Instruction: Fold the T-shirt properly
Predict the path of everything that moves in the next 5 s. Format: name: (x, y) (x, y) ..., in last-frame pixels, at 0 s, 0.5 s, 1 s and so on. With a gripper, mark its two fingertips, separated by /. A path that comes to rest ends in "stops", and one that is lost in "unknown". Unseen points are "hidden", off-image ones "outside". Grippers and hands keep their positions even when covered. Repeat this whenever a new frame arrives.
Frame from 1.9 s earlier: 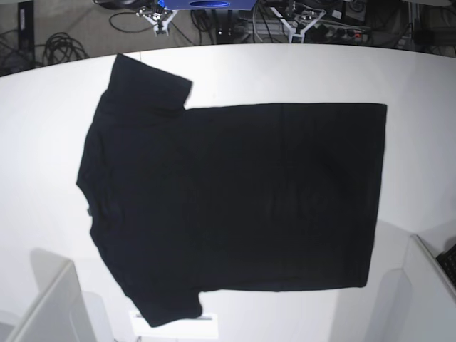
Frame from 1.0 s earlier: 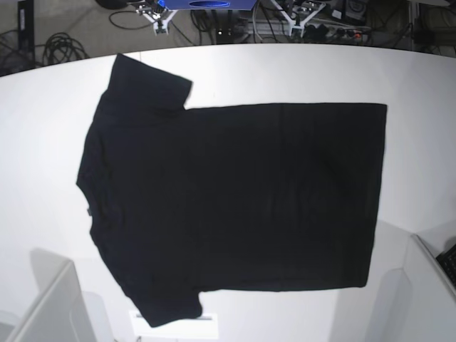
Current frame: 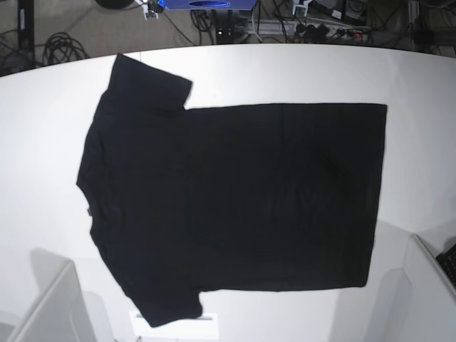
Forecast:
robot's left gripper: outside outside outside outside (351, 35)/(351, 35) (374, 65)/(374, 65) (409, 85)/(375, 87) (408, 76)/(379, 84) (403, 84)/(378, 96) (396, 101)/(374, 116) (390, 116)/(372, 129)
robot's right gripper: outside outside outside outside (71, 48)/(71, 48) (90, 95)/(90, 95) (103, 100)/(94, 90) (121, 94)/(113, 84) (130, 93)/(121, 84) (126, 86)/(126, 85) (126, 86)/(126, 85)

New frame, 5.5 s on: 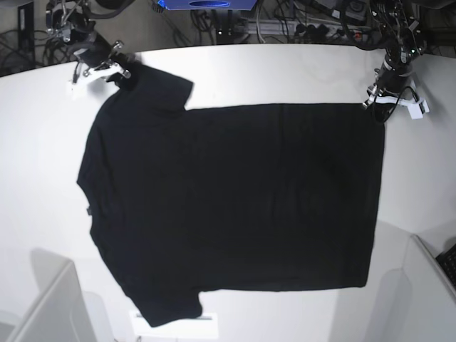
black T-shirt: (224, 194) (226, 184) (228, 175) (229, 171) (230, 176) (231, 180) (231, 188) (232, 197) (233, 203) stops
robot's left gripper: (375, 118)/(375, 119) (375, 102)/(375, 103) (375, 89)/(374, 89) (382, 97)/(381, 98) (385, 108)/(384, 108) (385, 122)/(384, 122) (385, 133)/(384, 133) (387, 143)/(386, 143) (393, 154)/(392, 154) (391, 156)/(390, 157) (390, 162)/(389, 163)
robot's right gripper: (126, 88)/(126, 87) (113, 84)/(113, 83) (115, 67)/(115, 66) (115, 83)/(114, 82) (120, 112)/(119, 112) (120, 147)/(119, 147) (120, 163)/(119, 162) (120, 178)/(119, 178) (120, 192)/(120, 192) (132, 199)/(131, 199) (128, 200)/(127, 200)

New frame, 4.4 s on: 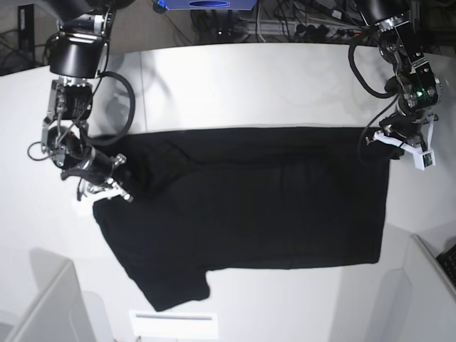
black T-shirt: (234, 204) (234, 205) (234, 205) (234, 205) (234, 205) (234, 205) (234, 205) (233, 203) (233, 202) (234, 188) (227, 171)
robot's left gripper: (391, 156)/(391, 156) (391, 162)/(390, 162) (390, 164)/(389, 164) (416, 174)/(389, 188) (416, 117)/(397, 135) (411, 120)/(394, 139) (400, 132)/(382, 150) (390, 141)/(384, 148) (380, 140)/(379, 141) (382, 125)/(381, 125) (384, 109)/(383, 110)
robot's right gripper: (134, 201)/(134, 200) (127, 200)/(127, 200) (130, 206)/(122, 196) (96, 195)/(90, 183) (97, 149)/(88, 130) (93, 154)/(86, 135) (93, 163)/(85, 144) (92, 163)/(85, 145) (89, 146)/(89, 144) (89, 131)/(89, 130) (75, 114)/(75, 113)

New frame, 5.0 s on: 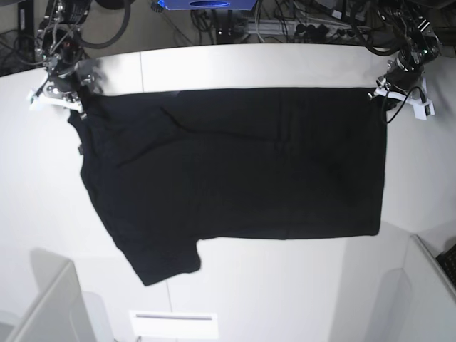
black T-shirt: (227, 170) (229, 153) (228, 146) (227, 140) stops
robot's left gripper: (384, 109)/(383, 109) (385, 91)/(384, 91) (385, 80)/(384, 80) (385, 76)/(384, 76) (408, 68)/(390, 77) (436, 102)/(417, 112) (430, 152)/(408, 160) (434, 156)/(412, 164) (437, 152)/(414, 160) (437, 150)/(414, 158) (433, 164)/(413, 174)
robot's right gripper: (75, 113)/(75, 112) (75, 99)/(75, 98) (76, 84)/(75, 83) (76, 81)/(75, 80) (78, 87)/(72, 74) (38, 111)/(33, 97) (63, 179)/(54, 167) (89, 231)/(73, 217) (117, 239)/(98, 229) (132, 233)/(112, 226) (122, 226)/(122, 226)

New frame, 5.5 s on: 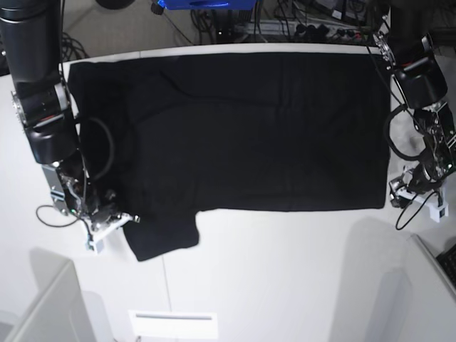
black T-shirt: (227, 140) (227, 140) (227, 140) (227, 140) (227, 140) (225, 141) (224, 142) (224, 142) (223, 138) (221, 132) (221, 125)
robot's left gripper: (412, 195)/(393, 205) (396, 207)/(376, 216) (394, 207)/(376, 214) (381, 210)/(380, 210) (380, 218)/(380, 219) (376, 214)/(376, 214) (373, 216)/(372, 216) (388, 210)/(387, 210) (394, 196)/(394, 196) (384, 186)/(384, 186) (386, 176)/(385, 177)
robot's right gripper: (122, 226)/(122, 226) (122, 226)/(122, 226) (122, 225)/(122, 225) (122, 225)/(121, 224) (119, 226)/(119, 226) (112, 227)/(112, 227) (113, 234)/(112, 234) (112, 227)/(111, 226) (108, 221)/(107, 221) (106, 212)/(105, 211) (92, 199)/(91, 199)

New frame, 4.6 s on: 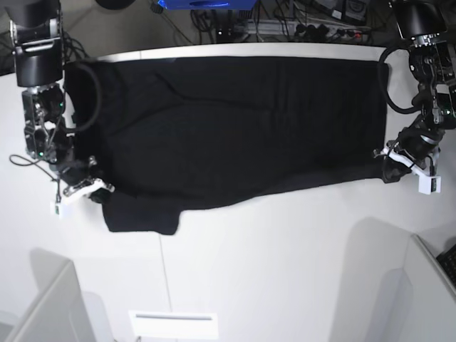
black T-shirt: (221, 131) (222, 124) (222, 116) (224, 112) (226, 108) (224, 105) (222, 103) stops
robot's left gripper: (383, 182)/(383, 182) (393, 177)/(392, 177) (392, 166)/(392, 166) (396, 164)/(396, 164) (400, 155)/(399, 155) (397, 146)/(396, 146) (394, 134)/(393, 134) (394, 134)/(394, 134) (406, 135)/(383, 133) (381, 136)/(381, 136) (356, 123)/(356, 123)
robot's right gripper: (101, 207)/(101, 207) (89, 199)/(88, 198) (82, 185)/(82, 185) (79, 171)/(79, 171) (69, 161)/(68, 160) (70, 142)/(70, 141) (71, 120)/(71, 120) (74, 113)/(74, 113) (73, 110)/(63, 103) (72, 125)/(72, 125) (81, 120)/(81, 120)

